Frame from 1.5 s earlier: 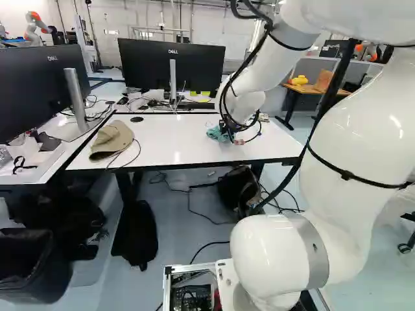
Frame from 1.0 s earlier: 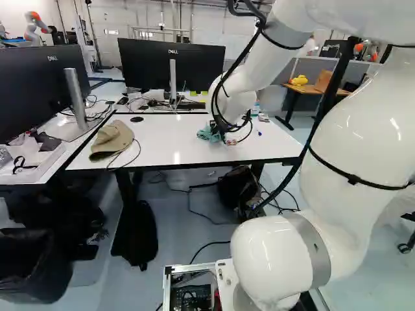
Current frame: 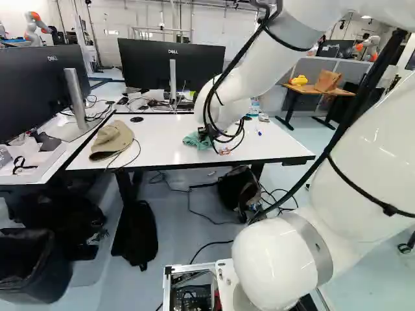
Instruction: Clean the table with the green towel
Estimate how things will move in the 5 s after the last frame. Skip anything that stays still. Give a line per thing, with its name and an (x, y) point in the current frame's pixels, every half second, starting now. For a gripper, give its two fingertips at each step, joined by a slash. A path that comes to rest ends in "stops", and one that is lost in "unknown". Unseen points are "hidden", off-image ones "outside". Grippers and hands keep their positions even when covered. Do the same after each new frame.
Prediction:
green towel: (198, 141) (200, 134) (202, 127) (203, 121) (205, 118) (206, 114) (205, 113) (205, 117) (205, 122) stops
robot's right gripper: (201, 141)/(206, 141) (202, 140)/(206, 140) (205, 128)/(209, 128) (206, 122)/(211, 122) (207, 118)/(211, 118) (208, 115)/(212, 115) (207, 112)/(210, 112) (207, 117)/(210, 117) (206, 123)/(209, 123) (206, 124)/(209, 125) (206, 127)/(210, 127)

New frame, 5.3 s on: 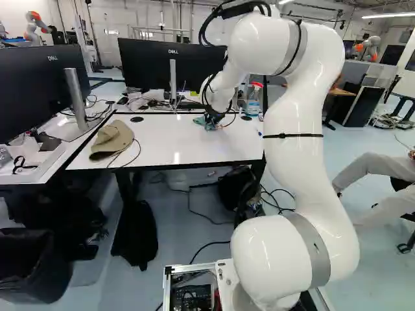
green towel: (206, 122) (206, 120) (204, 119) (201, 119) (203, 121) (207, 120) (210, 119) (214, 118) (210, 118) (206, 117) (205, 119)
robot's right gripper: (208, 125)/(211, 125) (210, 122)/(213, 122) (206, 119)/(209, 119) (202, 121)/(205, 121) (205, 124)/(209, 124) (213, 125)/(216, 125) (219, 123)/(222, 124) (217, 120)/(220, 120) (213, 118)/(216, 118) (207, 118)/(210, 118) (203, 121)/(207, 121)

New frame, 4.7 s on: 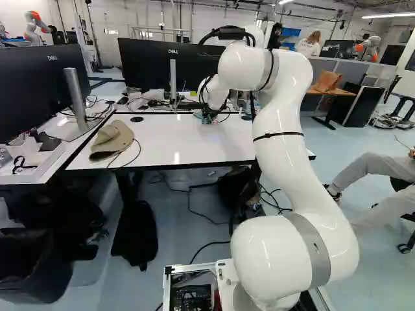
green towel: (204, 117) (205, 120) (207, 122) (207, 124) (205, 124) (202, 124) (201, 127) (201, 130) (201, 129) (203, 121) (205, 115)
robot's right gripper: (205, 119)/(209, 119) (202, 122)/(206, 122) (205, 125)/(208, 126) (212, 127)/(216, 127) (210, 125)/(213, 125) (204, 123)/(207, 123) (203, 127)/(207, 127) (204, 131)/(207, 131) (204, 130)/(207, 131) (206, 122)/(209, 122) (208, 115)/(211, 116)

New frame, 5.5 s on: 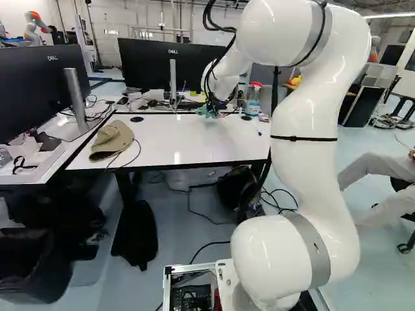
green towel: (207, 111) (204, 110) (202, 115) (201, 118) (201, 119) (203, 120) stops
robot's right gripper: (209, 112)/(213, 112) (206, 110)/(210, 110) (203, 114)/(206, 114) (203, 118)/(206, 118) (203, 121)/(206, 121) (207, 123)/(210, 123) (211, 121)/(214, 121) (206, 120)/(209, 120) (204, 123)/(207, 123) (210, 123)/(213, 123) (209, 120)/(212, 120)

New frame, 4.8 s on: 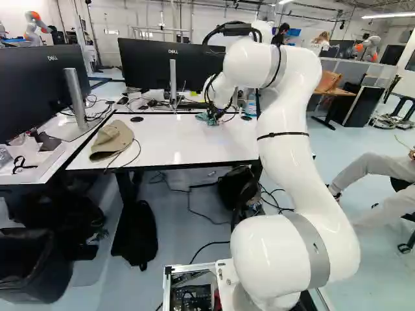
green towel: (207, 119) (204, 117) (202, 116) (198, 117) (199, 120) (199, 123) (200, 124) (200, 123) (199, 120) (193, 121) (185, 124)
robot's right gripper: (211, 121)/(214, 121) (205, 120)/(208, 120) (203, 118)/(206, 118) (200, 116)/(203, 116) (200, 119)/(204, 119) (201, 123)/(205, 123) (202, 124)/(205, 124) (202, 123)/(206, 123) (201, 119)/(205, 119) (196, 122)/(200, 122) (187, 123)/(191, 123)

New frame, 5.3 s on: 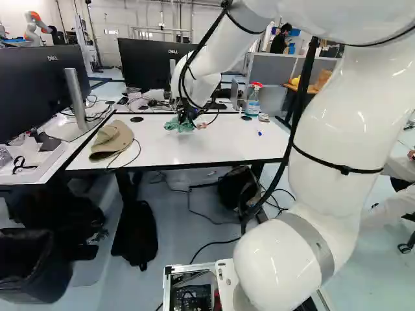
green towel: (179, 126) (171, 128) (172, 138) (173, 142) stops
robot's right gripper: (182, 125)/(186, 125) (173, 128)/(177, 128) (166, 129)/(182, 127) (167, 129)/(193, 126) (178, 129)/(204, 128) (188, 130)/(215, 129) (195, 130)/(221, 130) (196, 131)/(222, 130) (198, 132)/(224, 132) (202, 134)/(228, 134) (206, 137)/(233, 137)

